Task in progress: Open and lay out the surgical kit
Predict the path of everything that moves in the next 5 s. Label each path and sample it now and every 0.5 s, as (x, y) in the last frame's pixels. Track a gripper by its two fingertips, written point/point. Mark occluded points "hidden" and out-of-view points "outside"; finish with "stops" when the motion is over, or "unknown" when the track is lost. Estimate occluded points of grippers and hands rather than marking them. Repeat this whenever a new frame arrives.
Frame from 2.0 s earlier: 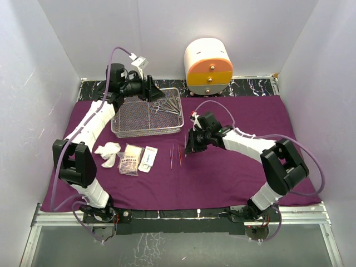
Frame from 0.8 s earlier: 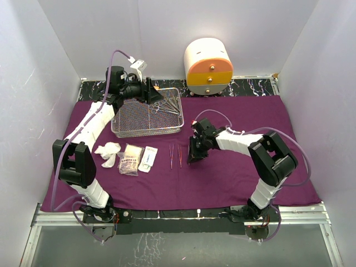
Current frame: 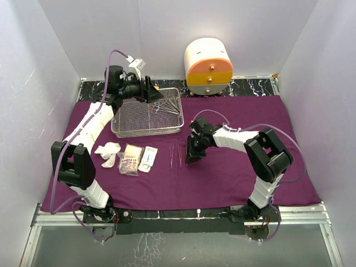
robot's left gripper: (156, 93)/(163, 95) (156, 93)/(163, 95) (157, 93)/(163, 95) (157, 93)/(164, 95) (157, 93)/(164, 94) (154, 92)/(162, 95) (144, 94)/(157, 100) (148, 99)/(158, 109) (160, 98)/(164, 109) (167, 105)/(170, 113) (167, 108)/(168, 113)
robot's right gripper: (186, 162)/(188, 162) (187, 161)/(188, 161) (187, 161)/(189, 161) (186, 162)/(188, 162) (186, 161)/(188, 162) (186, 146)/(190, 146) (195, 111)/(201, 109) (217, 117)/(222, 115) (216, 120)/(221, 117) (219, 121)/(224, 119) (218, 122)/(224, 119)

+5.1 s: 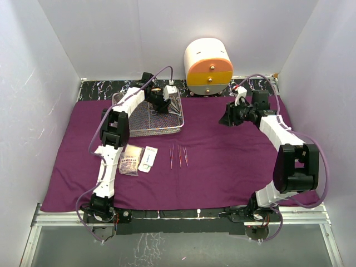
steel ring-handled forceps: (165, 111) (163, 110) (160, 109) (155, 109) (150, 111) (154, 109) (163, 118) stops
robot's left gripper: (166, 109)/(168, 113) (166, 111)/(167, 113) (161, 110)/(161, 112) (157, 110)/(158, 112) (155, 110)/(156, 111) (156, 104)/(157, 105) (159, 93)/(160, 94) (160, 106)/(165, 111) (168, 113)/(172, 118) (169, 115)/(170, 116) (167, 115)/(168, 115)
robot's right gripper: (219, 121)/(224, 119) (221, 121)/(226, 119) (221, 121)/(226, 119) (220, 121)/(225, 119) (218, 120)/(223, 119) (203, 121)/(206, 120) (186, 106)/(188, 105) (192, 115)/(196, 113) (208, 126)/(211, 125) (211, 125)/(214, 124) (213, 124)/(216, 123)

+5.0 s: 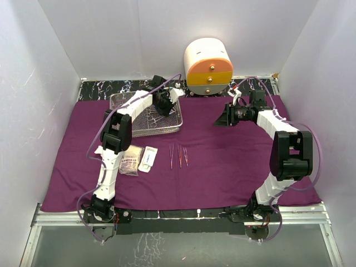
steel ring-handled forceps: (161, 118) (157, 114) (158, 108) (163, 100) (171, 106) (175, 108) (181, 109) (203, 117) (216, 148) (208, 152) (203, 154)
robot's left gripper: (167, 115)/(168, 115) (164, 108)/(165, 109) (164, 107)/(165, 108) (170, 93)/(171, 94) (183, 99)/(184, 100) (183, 99)/(184, 100) (183, 99)/(184, 100) (175, 98)/(182, 109) (166, 108)/(173, 121) stops
robot's right gripper: (213, 124)/(216, 123) (210, 123)/(213, 122) (190, 115)/(193, 114) (182, 95)/(186, 95) (184, 89)/(188, 90) (186, 92)/(188, 93) (186, 92)/(187, 92) (212, 96)/(213, 96) (215, 137)/(215, 137) (203, 142)/(203, 142) (198, 138)/(199, 138)

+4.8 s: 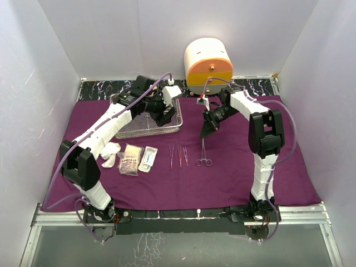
robot's left gripper: (164, 108)/(171, 121) (164, 108)/(171, 121) (164, 108)/(171, 121) (161, 108)/(169, 121) (145, 99)/(156, 109) (158, 100)/(165, 109) (165, 101)/(170, 110) (165, 104)/(168, 112) (163, 107)/(165, 114) (164, 110)/(165, 112) (163, 111)/(164, 112)
robot's right gripper: (199, 138)/(199, 137) (198, 138)/(198, 137) (198, 137)/(199, 136) (199, 131)/(200, 129) (201, 122)/(203, 120) (206, 137)/(208, 133) (210, 137)/(212, 134) (220, 133)/(223, 130) (220, 136)/(222, 135) stops

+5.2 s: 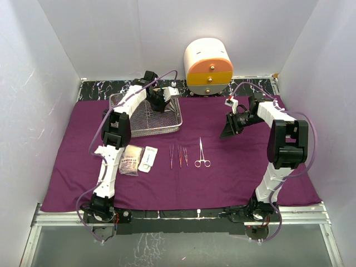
steel ring-handled forceps: (157, 112) (150, 112) (151, 113) (152, 115) (152, 116) (152, 116) (152, 116) (152, 116) (154, 110) (177, 100) (215, 125)
robot's left gripper: (163, 111)/(163, 112) (156, 111)/(156, 112) (157, 111)/(157, 112) (158, 109)/(159, 110) (158, 111)/(158, 112) (158, 111)/(159, 112) (158, 111)/(159, 112) (158, 111)/(159, 112) (156, 104)/(160, 109) (149, 85)/(157, 95) (147, 93)/(156, 103)
robot's right gripper: (220, 137)/(222, 136) (219, 137)/(221, 136) (213, 129)/(214, 128) (177, 112)/(179, 112) (167, 106)/(171, 106) (162, 107)/(167, 107) (160, 107)/(163, 107) (160, 108)/(161, 108) (161, 104)/(162, 104) (182, 77)/(182, 77) (218, 113)/(218, 113)

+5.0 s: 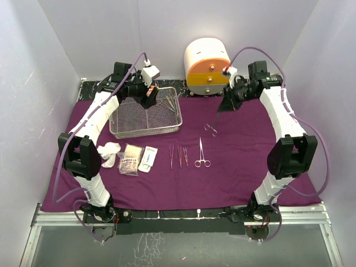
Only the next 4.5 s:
steel ring-handled forceps: (214, 123) (226, 152) (220, 158) (220, 158) (220, 156) (220, 155) stops
robot's left gripper: (147, 92)/(156, 102) (148, 95)/(157, 106) (148, 95)/(157, 105) (148, 95)/(157, 106) (148, 95)/(157, 106) (149, 96)/(158, 107) (149, 96)/(158, 107) (150, 96)/(159, 107) (150, 97)/(159, 108) (152, 99)/(161, 110)
robot's right gripper: (217, 110)/(217, 110) (225, 138)/(225, 138) (217, 145)/(217, 144) (215, 144)/(216, 143) (213, 142)/(214, 141) (212, 140)/(213, 140) (212, 140)/(212, 139) (212, 138)/(212, 138) (210, 138)/(211, 138) (214, 137)/(214, 138)

